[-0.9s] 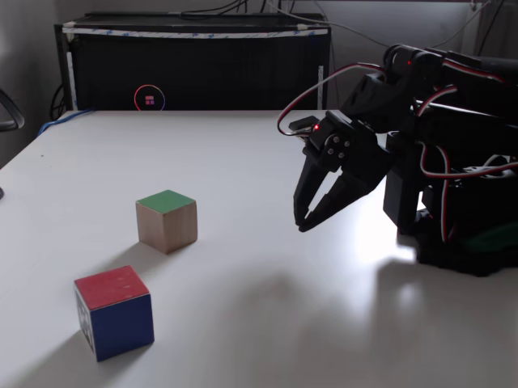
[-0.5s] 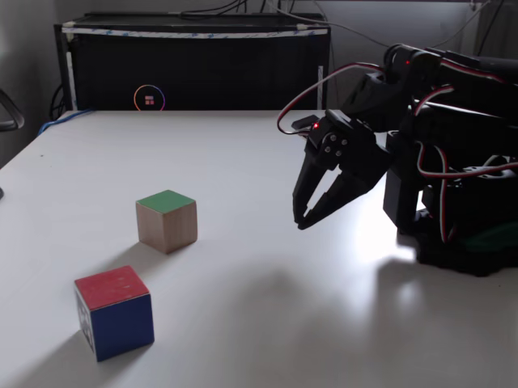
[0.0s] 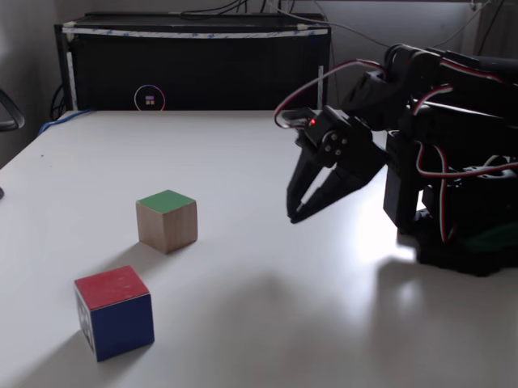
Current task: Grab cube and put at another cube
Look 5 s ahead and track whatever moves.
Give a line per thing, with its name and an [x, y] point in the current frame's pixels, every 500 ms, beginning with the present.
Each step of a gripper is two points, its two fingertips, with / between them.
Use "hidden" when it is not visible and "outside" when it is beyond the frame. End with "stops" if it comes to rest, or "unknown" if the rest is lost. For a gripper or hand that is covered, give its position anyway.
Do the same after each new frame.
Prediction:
wooden cube with green top: [167, 221] [167, 221] [167, 221] [167, 221] [167, 221] [167, 221] [167, 221] [168, 219] [168, 213] [167, 205] [135, 200]
gripper: [295, 222]/[295, 222] [276, 177]/[270, 175] [240, 157]/[205, 157] [207, 164]/[164, 170] [203, 189]/[159, 202] [197, 196]/[154, 209] [191, 204]/[148, 218] [179, 212]/[139, 226] [175, 214]/[146, 224] [175, 205]/[141, 211] [147, 201]/[105, 202]

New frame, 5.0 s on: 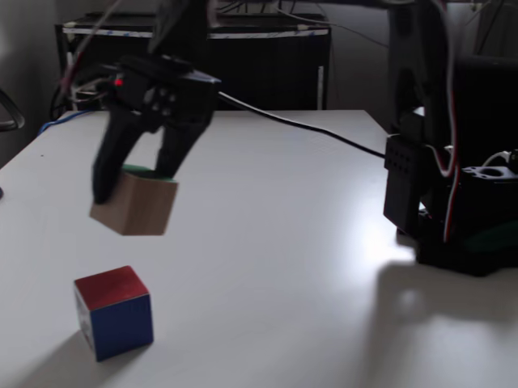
wooden cube with green top: [135, 200] [121, 226] [120, 244] [116, 246] [112, 257] stops
gripper: [147, 201]/[105, 202] [136, 224]/[90, 229] [135, 241]/[89, 249] [136, 243]/[87, 253] [134, 242]/[71, 254] [183, 185]/[107, 186] [175, 192]/[175, 191] [212, 223]/[212, 223] [253, 248]/[253, 248] [286, 229]/[286, 229] [301, 225]/[301, 225]

